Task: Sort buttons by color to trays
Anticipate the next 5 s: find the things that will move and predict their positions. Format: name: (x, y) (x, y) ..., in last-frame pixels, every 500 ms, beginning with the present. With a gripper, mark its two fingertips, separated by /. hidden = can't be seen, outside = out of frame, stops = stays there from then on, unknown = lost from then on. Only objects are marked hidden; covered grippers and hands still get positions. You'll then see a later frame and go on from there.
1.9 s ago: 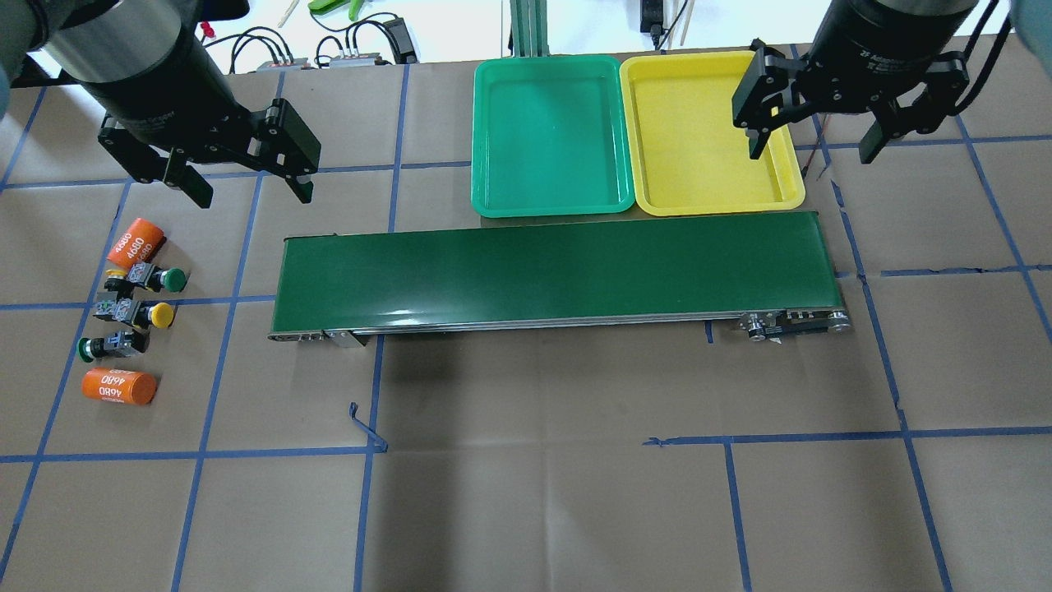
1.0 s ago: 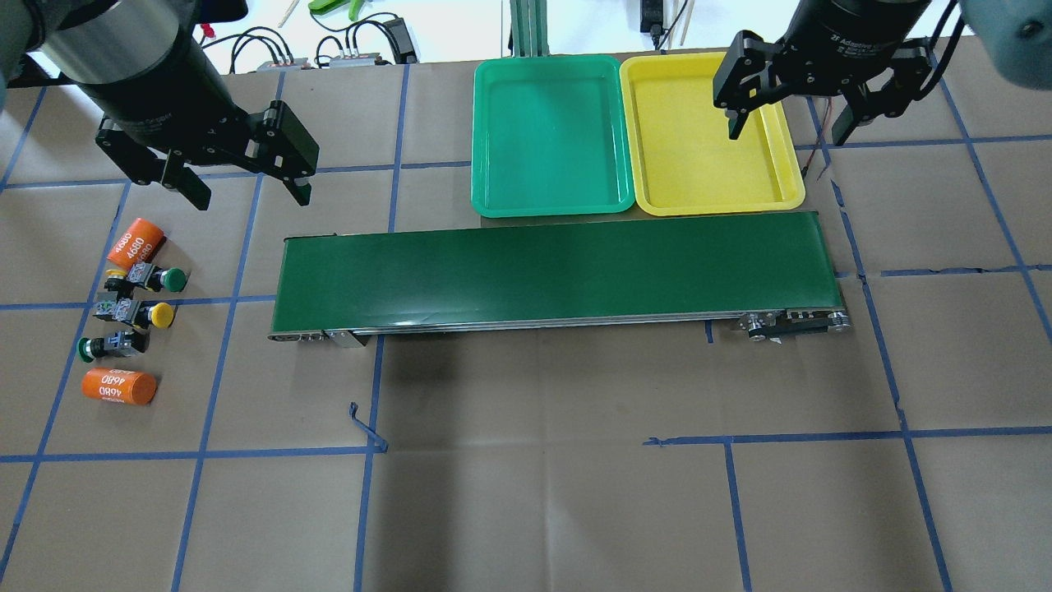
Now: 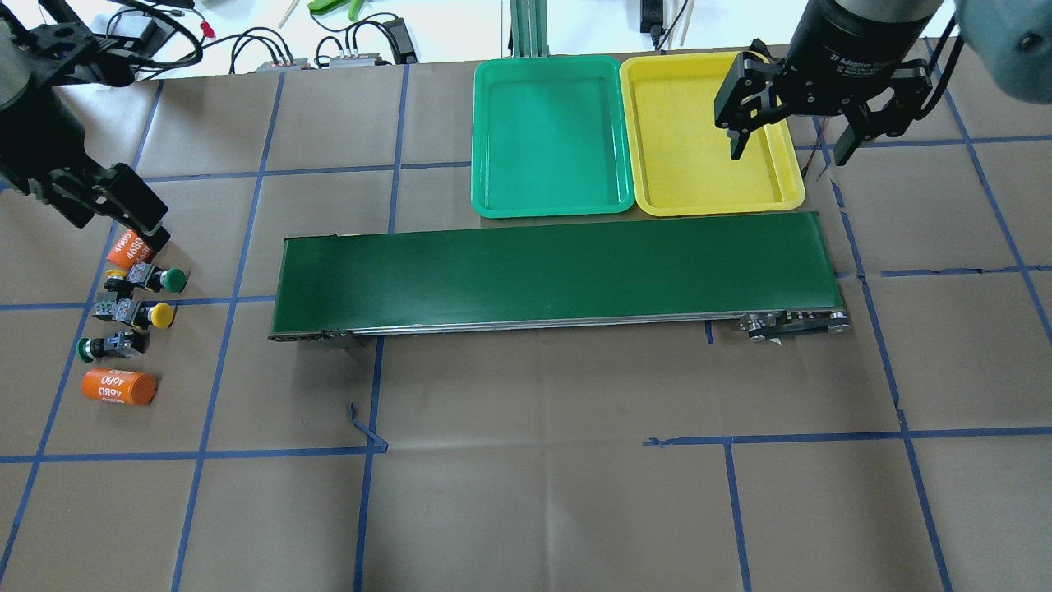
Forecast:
orange cylinder with white print: (120, 386) (120, 386) (120, 386) (120, 386) (120, 386) (120, 386) (121, 388) (123, 390) (125, 372) (146, 341) (239, 277)
robot's left gripper: (92, 224)/(163, 244) (79, 257)/(121, 295) (85, 276)/(94, 331) (95, 301)/(78, 359) (125, 313)/(95, 368) (131, 346)/(103, 401) (138, 368)/(112, 420) (140, 374)/(121, 414) (133, 368)/(119, 400) (157, 333)/(144, 367) (248, 259)/(239, 293)
robot's right gripper: (738, 152)/(832, 158) (745, 151)/(840, 155) (748, 151)/(843, 154) (748, 152)/(843, 155) (746, 152)/(842, 156) (748, 170)/(844, 171) (748, 187)/(845, 185) stops

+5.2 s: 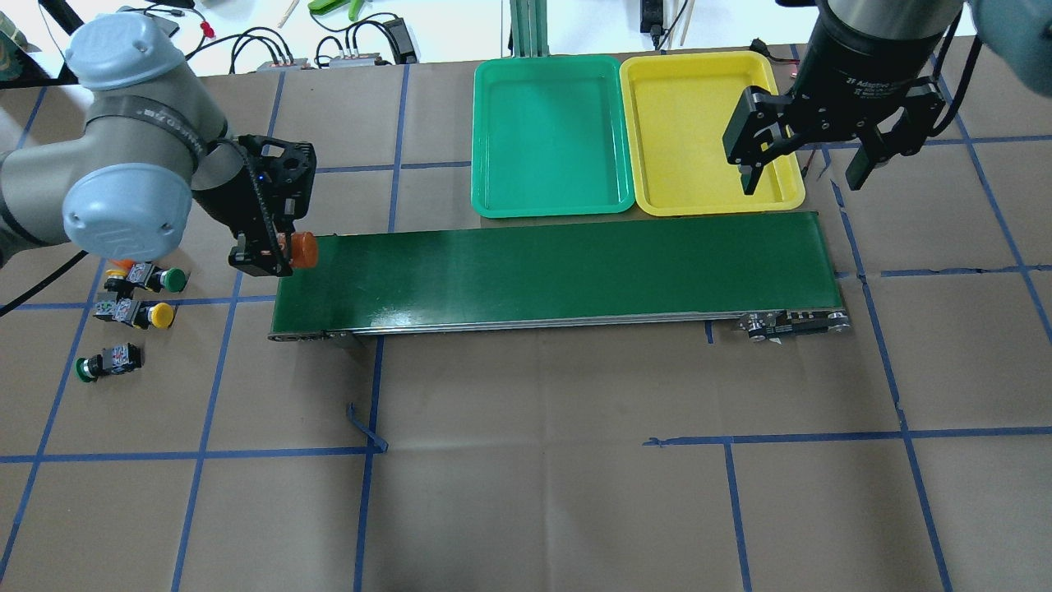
orange cylinder with white print: (284, 250) (328, 256) (341, 271) (357, 275) (390, 276) (425, 273) (460, 271) (496, 269) (531, 268) (566, 266) (601, 264)
yellow push button: (145, 314) (145, 314) (145, 314) (145, 314) (145, 314) (145, 314) (145, 314) (145, 314) (141, 318) (131, 332) (131, 332)
robot's left gripper: (293, 241)/(287, 274) (337, 247)/(334, 278) (349, 265)/(346, 295) (348, 261)/(345, 300) (312, 231)/(309, 280) (206, 231)/(206, 285) (119, 257)/(120, 311) (92, 289)/(96, 340) (114, 326)/(118, 374) (116, 351)/(118, 386) (115, 356)/(115, 377)
robot's right gripper: (750, 187)/(846, 184) (750, 187)/(846, 184) (751, 187)/(847, 184) (751, 188)/(847, 184) (751, 188)/(846, 185) (752, 189)/(848, 185) (747, 193)/(840, 182) (736, 229)/(793, 177) (737, 263)/(737, 195) (717, 272)/(711, 204) (716, 275)/(710, 206)

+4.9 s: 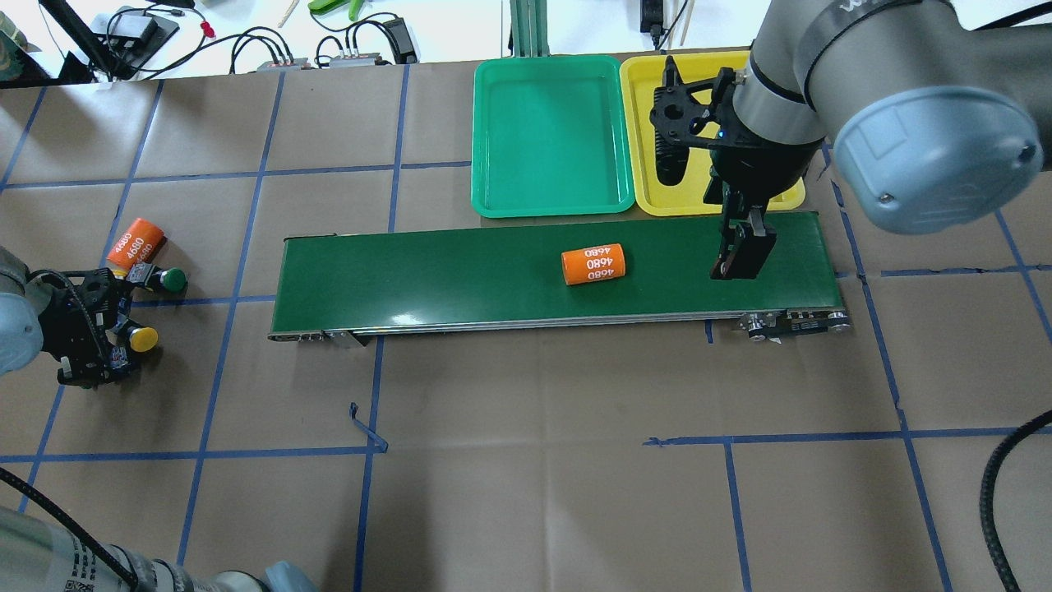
orange cylinder with white print: (593, 265) (628, 262) (663, 260) (699, 259) (735, 257) (774, 255) (806, 253) (857, 257) (882, 256) (887, 253) (892, 250)
green push button: (100, 362) (79, 341) (170, 306) (262, 271) (322, 261) (341, 277) (369, 279) (403, 277) (437, 275) (470, 273) (503, 272)
robot's left gripper: (116, 357)/(117, 379) (103, 335)/(103, 357) (160, 268)/(156, 292) (284, 247)/(280, 272) (333, 255)/(328, 279) (351, 265)/(347, 289) (343, 243)/(338, 292) (270, 231)/(259, 285) (187, 250)/(159, 304) (140, 273)/(104, 324) (139, 292)/(100, 339)
robot's right gripper: (717, 274)/(712, 205) (711, 284)/(702, 214) (718, 284)/(707, 213) (718, 286)/(708, 215) (719, 288)/(708, 217) (719, 288)/(709, 217) (718, 289)/(709, 218) (719, 290)/(709, 219) (719, 295)/(709, 225) (717, 300)/(707, 230) (691, 295)/(680, 228)

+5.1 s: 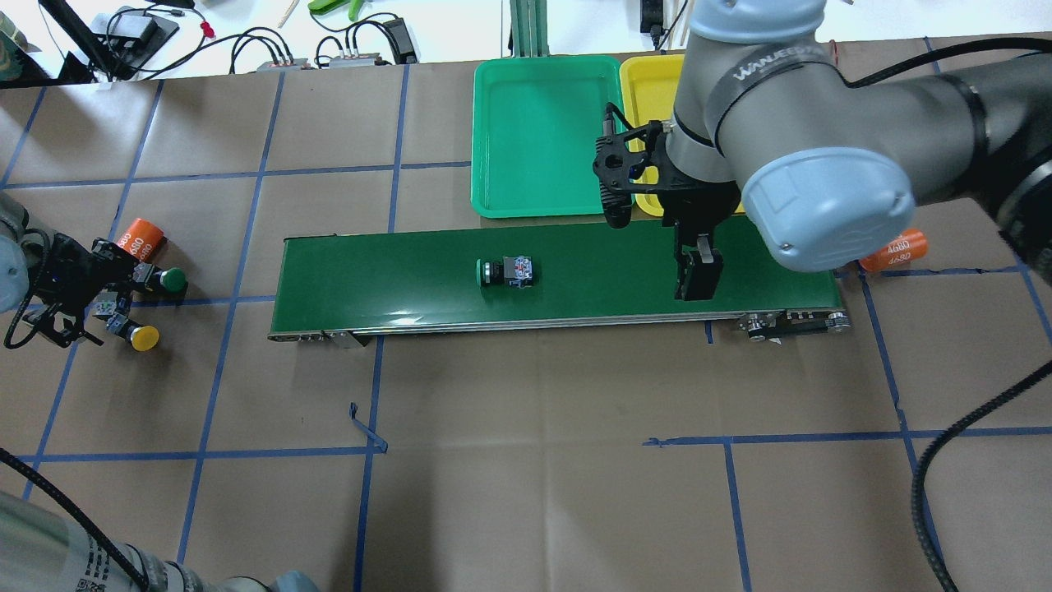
green push button: (506, 271) (540, 270) (574, 270) (608, 272) (641, 273) (675, 247) (668, 179) (623, 146) (585, 152) (573, 175) (572, 178)
yellow push button: (131, 332) (130, 334) (140, 327) (179, 299) (218, 271) (301, 262) (335, 266) (366, 272) (401, 273) (435, 271) (471, 270)
robot's left gripper: (141, 294)/(102, 341) (152, 311)/(118, 352) (138, 332)/(125, 349) (148, 317)/(138, 336) (221, 273)/(213, 292) (302, 264)/(298, 282) (337, 269)/(334, 287) (327, 246)/(320, 285) (251, 232)/(237, 285) (188, 243)/(161, 295) (158, 255)/(129, 304)
robot's right gripper: (681, 292)/(670, 226) (620, 275)/(610, 215) (597, 281)/(590, 225) (610, 296)/(603, 242) (640, 284)/(636, 260) (675, 257)/(670, 233) (670, 188)/(666, 162) (616, 141)/(613, 116) (576, 157)/(573, 132) (593, 178)/(587, 126) (649, 199)/(639, 143)

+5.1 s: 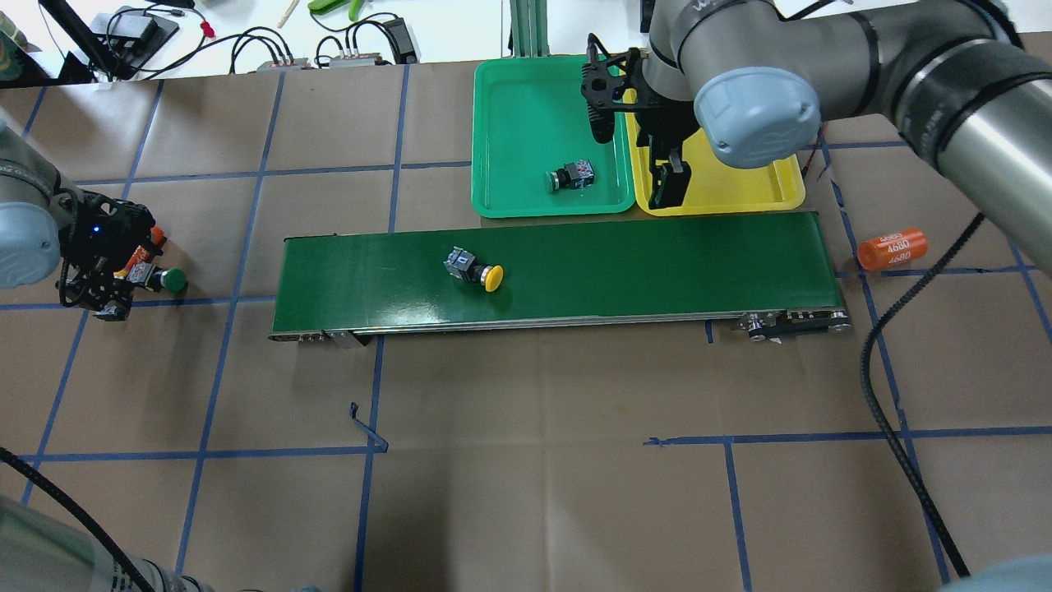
yellow push button: (475, 270) (511, 268) (546, 267) (580, 265) (613, 264) (648, 262) (685, 260) (718, 224) (718, 157) (706, 136) (703, 155)
green push button: (158, 278) (158, 278) (158, 278) (158, 278) (157, 273) (187, 260) (238, 244) (301, 261) (335, 275) (368, 274) (402, 273)
robot's left gripper: (157, 256)/(128, 305) (156, 252)/(127, 298) (165, 253)/(138, 298) (170, 261)/(148, 297) (166, 269)/(154, 289) (181, 259)/(170, 280) (242, 244)/(235, 266) (314, 261)/(311, 283) (324, 259)/(321, 293) (254, 224)/(250, 276) (161, 240)/(161, 291)
robot's right gripper: (657, 208)/(646, 150) (681, 255)/(670, 193) (671, 257)/(665, 196) (639, 261)/(642, 203) (618, 277)/(625, 221) (641, 294)/(644, 239) (674, 276)/(673, 251) (715, 239)/(711, 219) (710, 155)/(706, 135) (698, 143)/(694, 125) (716, 165)/(702, 117)

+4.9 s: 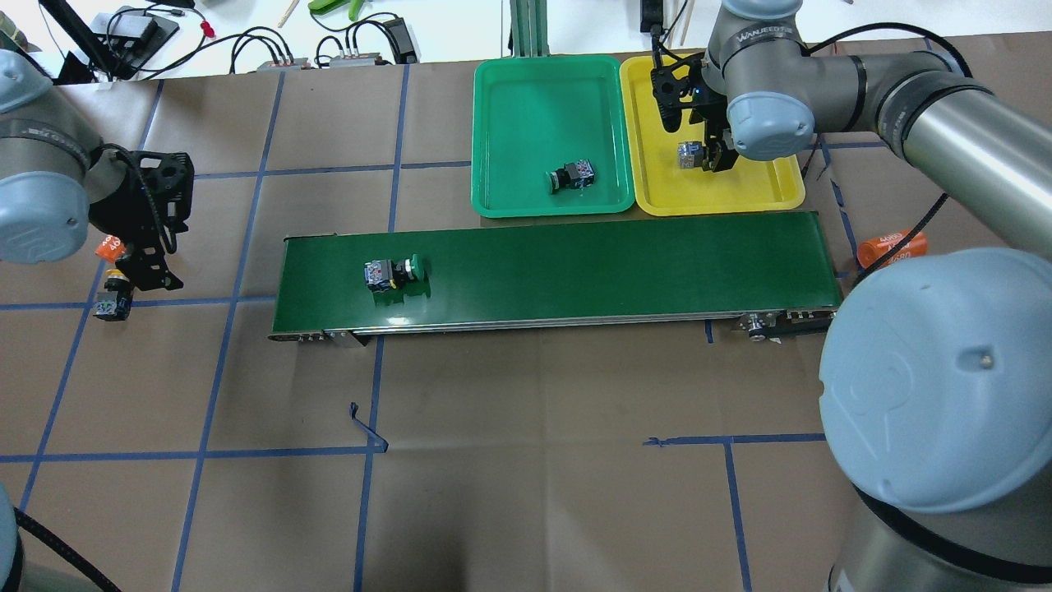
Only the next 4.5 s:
green push button: (394, 273) (429, 271) (461, 270) (495, 269) (530, 267) (566, 267) (600, 266) (633, 254) (664, 217) (695, 180)
yellow push button: (113, 294) (113, 294) (113, 294) (113, 294) (111, 291) (142, 274) (227, 259) (314, 254) (345, 263) (376, 272)
robot's left gripper: (184, 235)/(180, 286) (101, 253)/(119, 298) (79, 276)/(121, 300) (92, 290)/(134, 306) (107, 295)/(128, 303) (126, 272)/(145, 286) (226, 243)/(234, 265) (320, 249)/(318, 274) (341, 259)/(333, 286) (312, 235)/(298, 287)
robot's right gripper: (709, 164)/(698, 124) (732, 181)/(716, 127) (711, 240)/(699, 181) (653, 247)/(647, 187) (583, 262)/(582, 204) (559, 280)/(556, 224) (602, 290)/(595, 237) (646, 281)/(638, 244) (685, 255)/(680, 236) (712, 199)/(707, 178)

